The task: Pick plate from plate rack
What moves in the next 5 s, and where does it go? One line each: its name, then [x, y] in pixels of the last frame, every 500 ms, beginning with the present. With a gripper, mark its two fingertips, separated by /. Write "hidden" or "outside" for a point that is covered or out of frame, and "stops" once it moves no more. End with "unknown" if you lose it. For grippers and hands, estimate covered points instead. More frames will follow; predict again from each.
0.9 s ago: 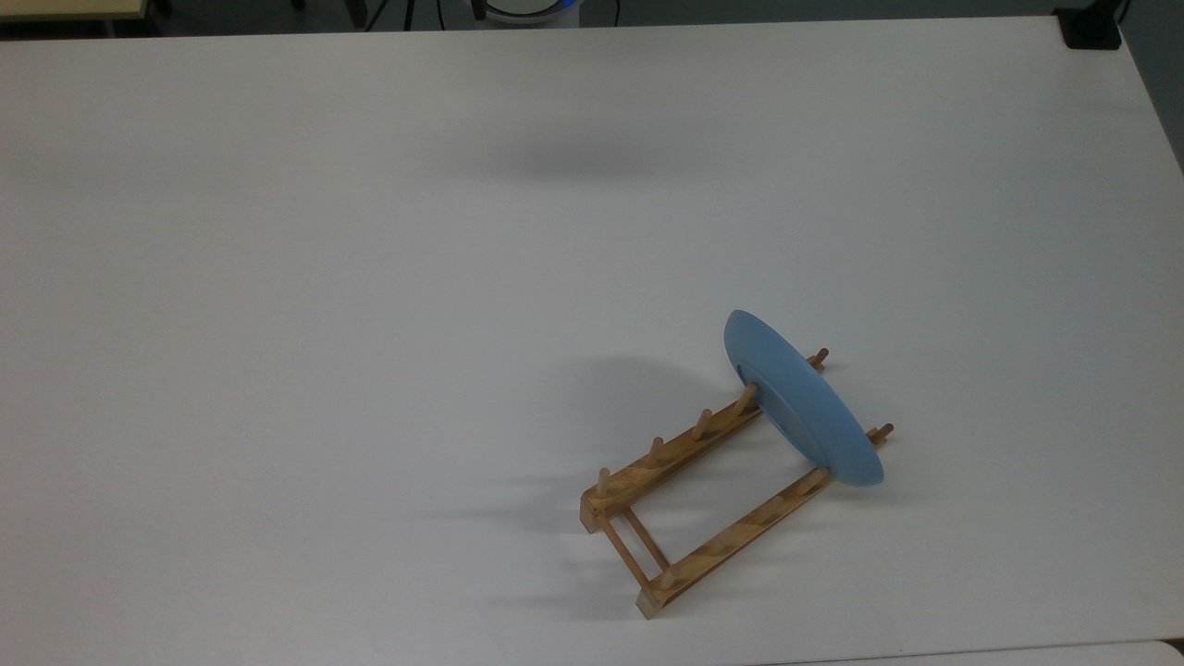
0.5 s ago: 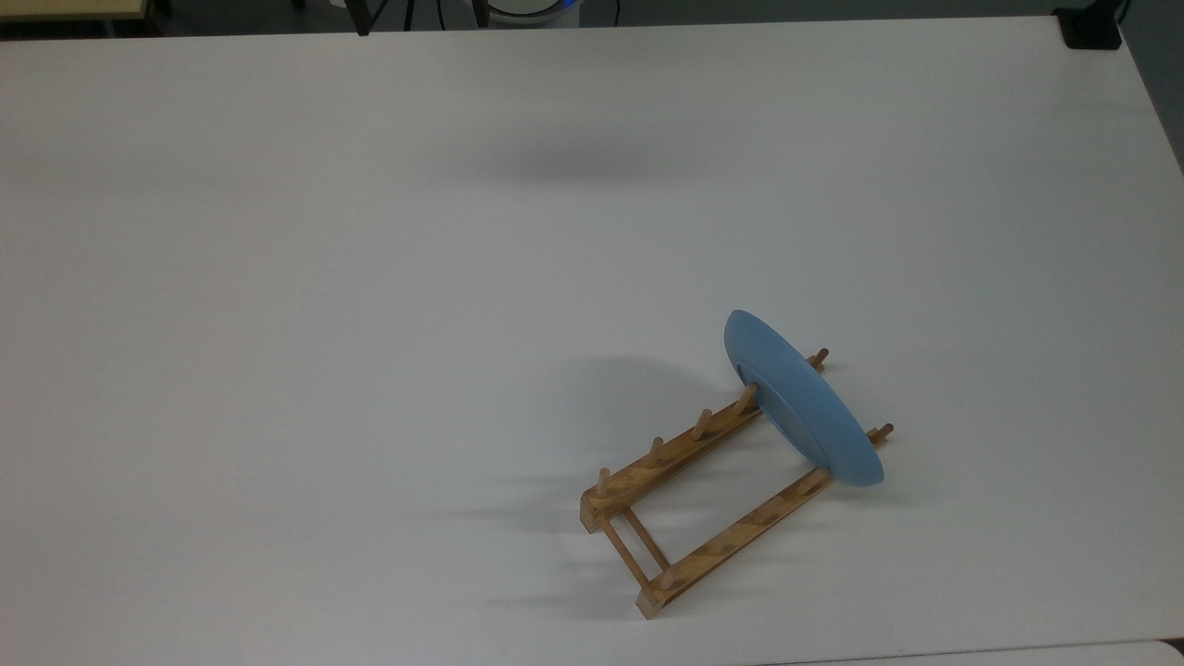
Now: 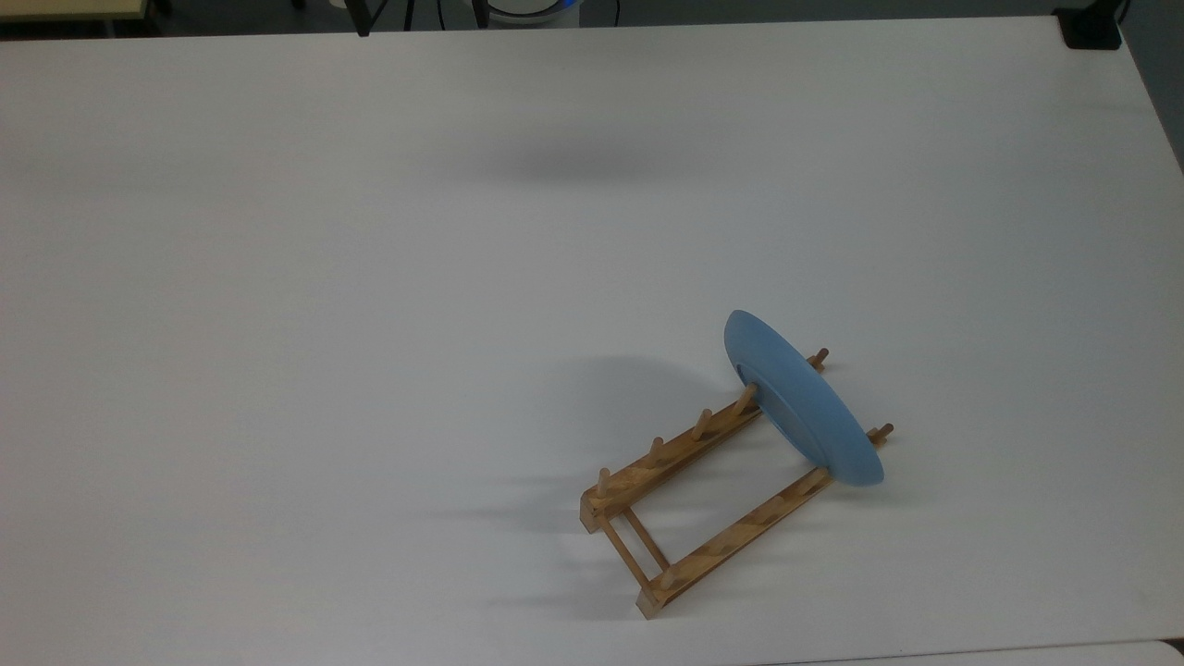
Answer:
blue plate: [801, 400] [801, 400] [801, 400] [801, 400] [801, 400] [801, 400] [805, 403] [817, 405] [792, 331] [640, 225] [477, 178]
gripper: [372, 32]/[480, 26] [360, 36]/[469, 24] [398, 103]/[513, 90] [553, 198]/[667, 191] [653, 295]/[756, 301] [724, 325]/[816, 327] [754, 342]/[773, 343] [748, 346]/[758, 347] [712, 289]/[718, 290] [523, 187]/[530, 187] [344, 146]/[350, 145]

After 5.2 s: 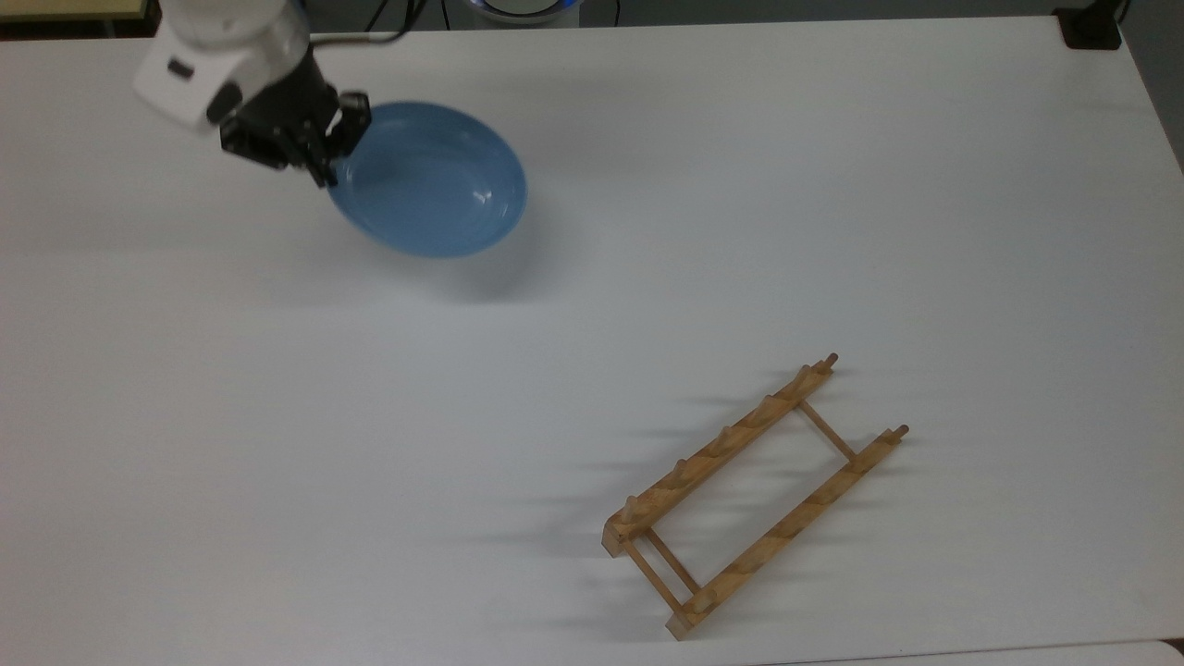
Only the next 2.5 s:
blue plate: [426, 179] [418, 231] [419, 241] stops
gripper: [326, 177]/[332, 176] [323, 244]/[327, 243] [314, 252]/[341, 248] [247, 184]/[338, 195] [356, 36]/[451, 61] [394, 2]/[498, 18]

